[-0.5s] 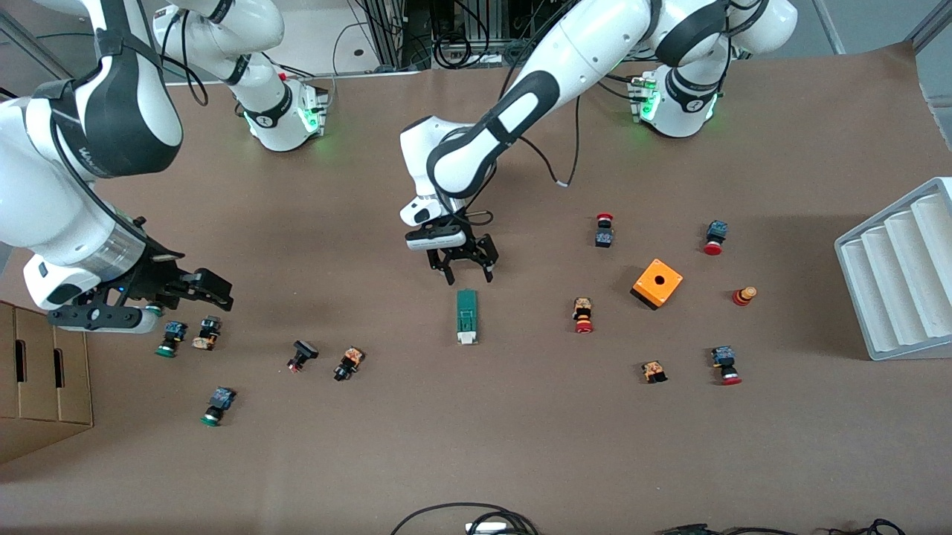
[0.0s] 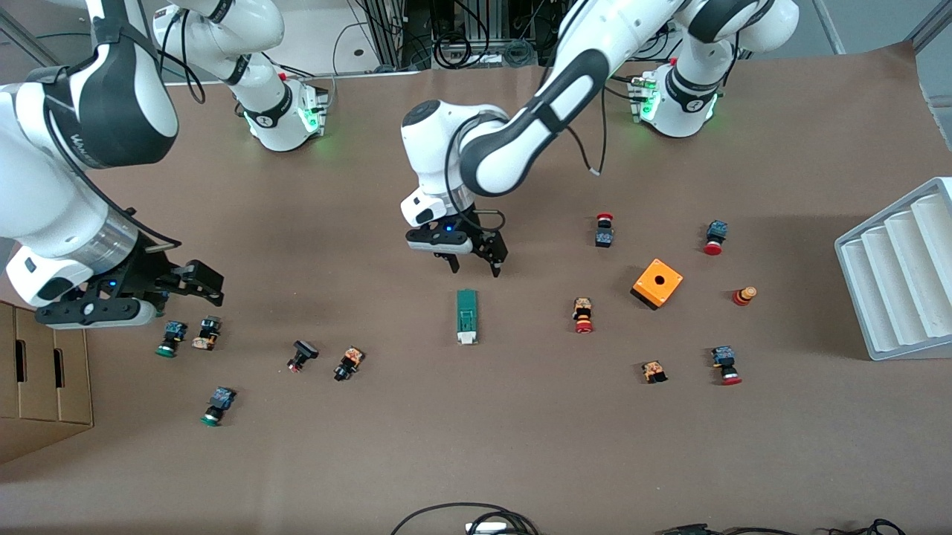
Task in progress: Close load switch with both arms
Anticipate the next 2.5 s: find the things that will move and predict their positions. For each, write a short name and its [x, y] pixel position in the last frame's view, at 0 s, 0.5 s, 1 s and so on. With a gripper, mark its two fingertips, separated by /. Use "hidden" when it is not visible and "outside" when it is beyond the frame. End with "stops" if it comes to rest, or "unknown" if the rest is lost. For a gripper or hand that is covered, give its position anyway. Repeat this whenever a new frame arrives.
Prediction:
robot's left gripper: [458, 273]/[496, 276] [484, 277]/[528, 288] [548, 273]/[598, 289] [623, 261]/[678, 279] [712, 262]/[772, 274] [767, 247]/[829, 253]
robot's right gripper: [166, 305]/[219, 302] [117, 306]/[171, 306] [102, 290]/[158, 288] [104, 283]/[160, 280] stops

